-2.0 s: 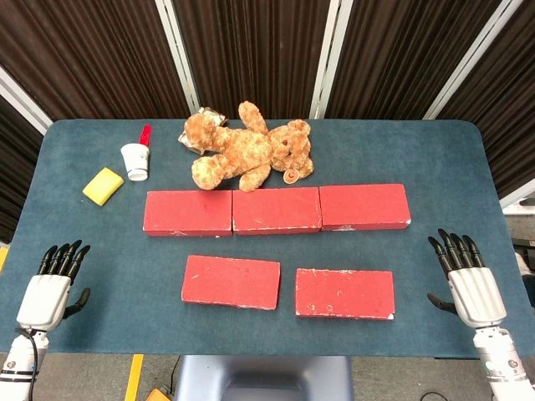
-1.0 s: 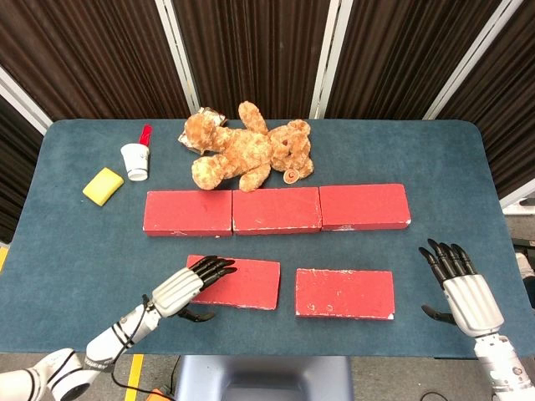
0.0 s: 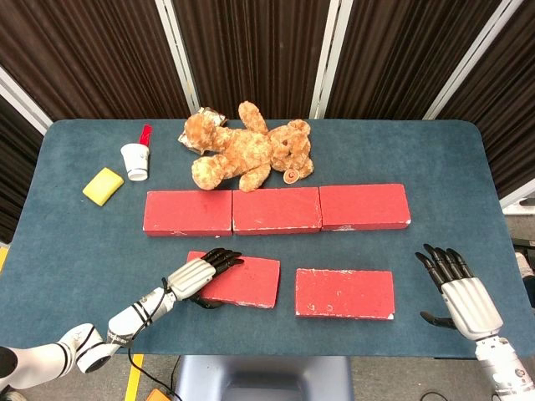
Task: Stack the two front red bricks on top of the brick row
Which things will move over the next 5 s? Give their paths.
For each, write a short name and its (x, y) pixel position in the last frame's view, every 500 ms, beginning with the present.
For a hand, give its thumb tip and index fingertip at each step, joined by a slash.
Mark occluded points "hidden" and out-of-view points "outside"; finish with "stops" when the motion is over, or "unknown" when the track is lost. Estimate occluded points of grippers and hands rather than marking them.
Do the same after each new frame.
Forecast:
red brick: (231, 279) (227, 275) (216, 228) (215, 201) (228, 208) (226, 208) (224, 208) (226, 208) stops
left robot hand: (222, 303)/(243, 261) (217, 298)/(238, 259) (205, 255)/(224, 213) (211, 226)/(224, 185) (223, 231)/(236, 191) (221, 231)/(234, 192) (220, 231)/(233, 189) (221, 231)/(234, 186) (224, 230)/(237, 186) stops
right robot hand: (420, 313)/(416, 253) (421, 313)/(417, 253) (424, 308)/(421, 248) (427, 301)/(426, 242) (429, 300)/(429, 240) (430, 300)/(430, 240) (430, 300)/(431, 240) (433, 299)/(434, 238) (434, 297)/(437, 237) stops

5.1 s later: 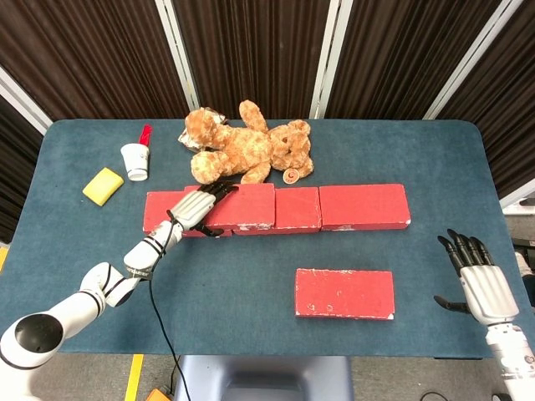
chipped red brick: (344, 294) (344, 294) (344, 294) (344, 294) (344, 294) (343, 291) (340, 286) (339, 277) (338, 233) (336, 206) (334, 202)
left robot hand: (222, 231)/(238, 187) (223, 230)/(237, 185) (222, 244)/(240, 199) (181, 265)/(192, 219) (129, 283)/(130, 236) (121, 293)/(120, 245) (124, 297)/(124, 250) (119, 294)/(120, 248) (104, 284)/(101, 239) (96, 278)/(91, 235) (95, 278)/(90, 235)
right robot hand: (435, 297)/(438, 236) (435, 298)/(438, 238) (426, 302)/(426, 242) (395, 310)/(387, 253) (363, 320)/(345, 268) (351, 318)/(332, 265) (344, 312)/(326, 260) (339, 302)/(323, 251) (342, 258)/(323, 207) (340, 230)/(320, 181) (336, 225)/(316, 178)

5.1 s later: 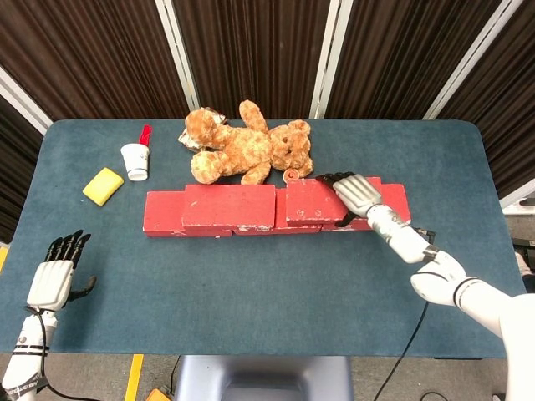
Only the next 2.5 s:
chipped red brick: (334, 201) (322, 205) (317, 204) stops
right robot hand: (336, 225)/(316, 178) (324, 228)/(303, 182) (319, 226)/(299, 179) (320, 226)/(299, 179) (320, 227)/(300, 179) (360, 249)/(345, 194)

